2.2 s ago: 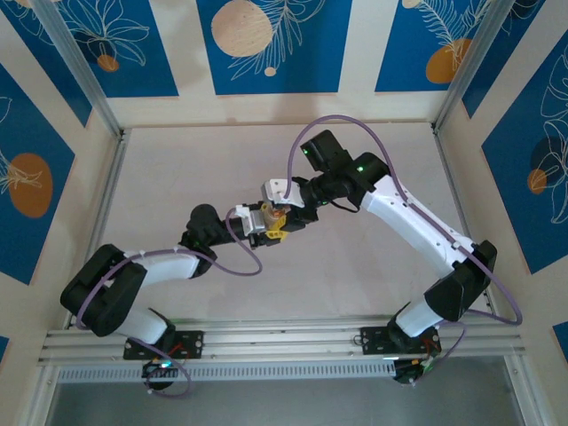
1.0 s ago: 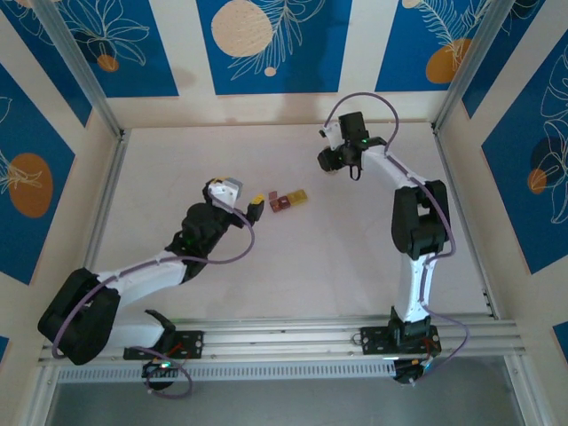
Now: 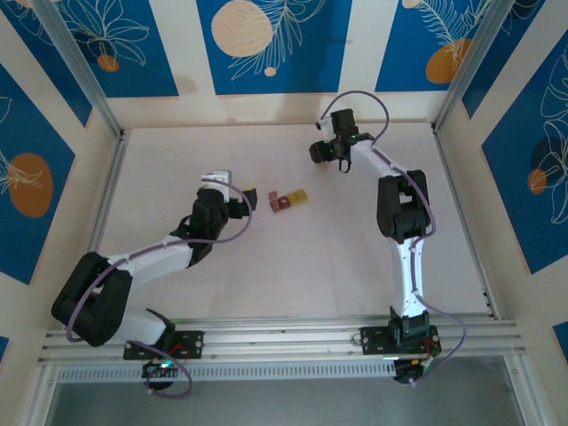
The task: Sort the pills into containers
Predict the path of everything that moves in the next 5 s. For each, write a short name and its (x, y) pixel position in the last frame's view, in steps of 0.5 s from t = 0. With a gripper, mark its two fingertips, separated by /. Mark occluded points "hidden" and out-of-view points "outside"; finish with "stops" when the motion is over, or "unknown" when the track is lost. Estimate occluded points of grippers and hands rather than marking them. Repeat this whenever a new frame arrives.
robot's left gripper: (218, 186)/(249, 188) (215, 190)/(246, 188) (217, 189)/(246, 187) (231, 191)/(254, 186) (238, 194)/(258, 187) (243, 197)/(262, 191) (248, 193)/(266, 187) (253, 198)/(270, 193) (256, 204)/(271, 200) (263, 210)/(276, 206) (266, 207)/(276, 205)
robot's right gripper: (315, 153)/(330, 148) (317, 156)/(332, 151) (312, 167)/(327, 163) (299, 190)/(313, 187) (295, 192)/(308, 189) stops

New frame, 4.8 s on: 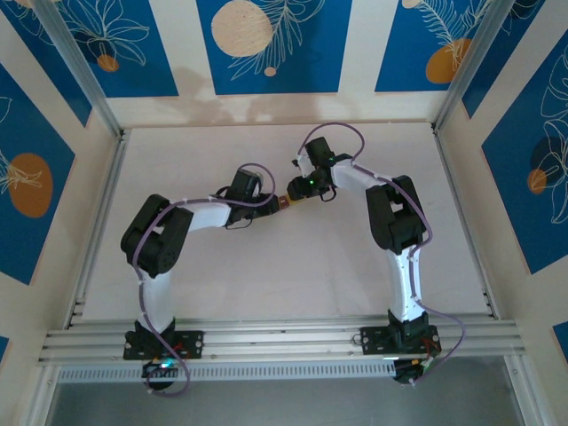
robot's left gripper: (266, 209)/(277, 206) (262, 203)/(274, 200) (241, 182)/(257, 181) (179, 192)/(214, 193) (160, 213)/(193, 212) (163, 206)/(195, 206) (160, 201)/(191, 200) (165, 202)/(196, 203) (169, 203)/(200, 204) stops
robot's right gripper: (292, 196)/(305, 192) (293, 195)/(306, 194) (297, 194)/(310, 195) (329, 194)/(360, 188) (375, 206)/(405, 212) (387, 196)/(415, 207) (355, 206)/(385, 203) (357, 196)/(385, 194) stops

